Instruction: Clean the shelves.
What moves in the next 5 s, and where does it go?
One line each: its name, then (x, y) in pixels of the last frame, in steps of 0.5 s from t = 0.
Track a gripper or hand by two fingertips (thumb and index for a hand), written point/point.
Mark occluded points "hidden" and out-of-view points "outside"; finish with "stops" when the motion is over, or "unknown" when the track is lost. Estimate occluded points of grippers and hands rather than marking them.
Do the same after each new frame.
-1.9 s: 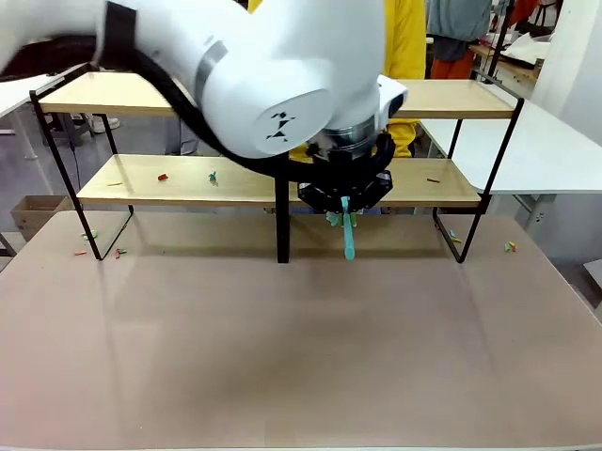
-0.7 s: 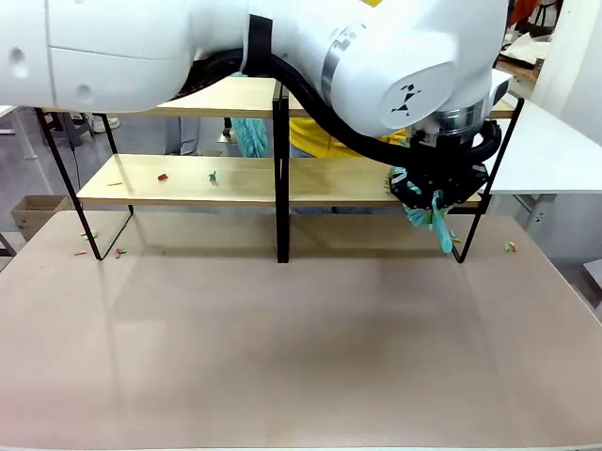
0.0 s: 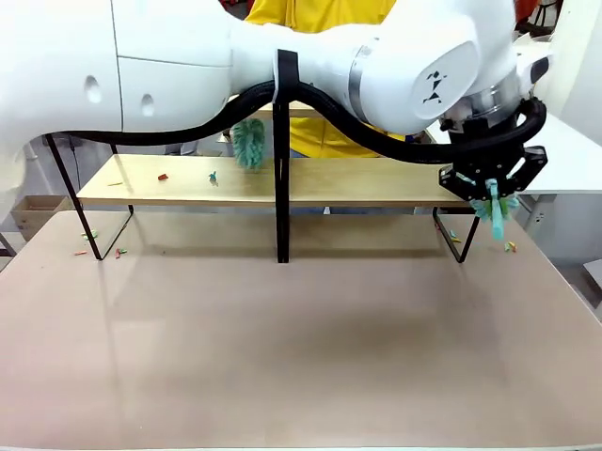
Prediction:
turquoise microfiber duster with handle: (488, 179) (484, 172) (440, 194) (285, 191) (110, 102) hidden hidden hidden hidden hidden hidden
teal-green fluffy duster: (248, 141) (175, 150) (104, 150) hidden (262, 205) hidden hidden (269, 205) (283, 205) (293, 205) (293, 205)
small red scrap: (163, 177) (163, 177) hidden (76, 250) stops
small teal scrap: (213, 177) (211, 178) hidden (71, 252) stops
thin yellow scrap: (115, 184) (115, 184) hidden (63, 250) stops
hand on the right: outside (368, 170)/(374, 180) (364, 169)/(370, 179) (362, 172)/(368, 182) (358, 174)/(364, 185) (360, 194)/(365, 201) (367, 191)/(372, 199) (371, 178)/(376, 188) (378, 177)/(383, 187) outside outside
robot's left gripper: (507, 209)/(498, 210) (494, 191)/(485, 192) (456, 222)/(446, 223) (243, 218)/(236, 217) (12, 140)/(11, 142) outside outside outside stops

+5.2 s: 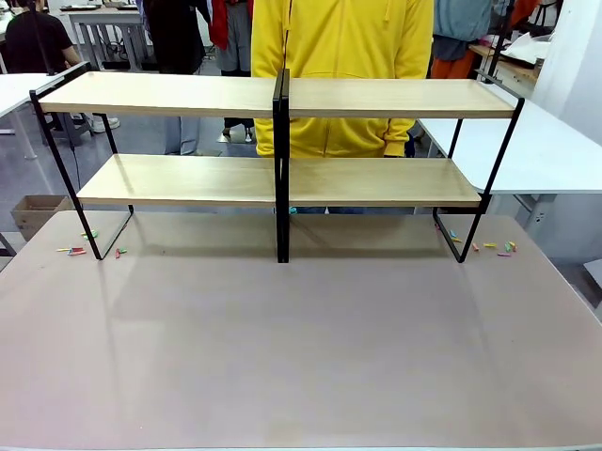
turquoise microfiber duster with handle: hidden hidden (66, 344) (63, 352) (67, 377) (78, 378) (103, 335) (113, 327) (138, 350) stops
robot's left gripper: outside outside outside outside outside outside outside/(5, 363) (27, 322)/(37, 322) (33, 258)/(16, 265) (14, 211)/(31, 246) (10, 210)/(22, 243)
robot's right gripper: outside outside (560, 50)/(527, 41) (428, 113)/(415, 82) (403, 192)/(396, 156) (483, 244)/(508, 201) (440, 306)/(447, 265) (459, 287)/(473, 245) (457, 290)/(470, 248) (469, 258)/(484, 211) (474, 239)/(489, 189)

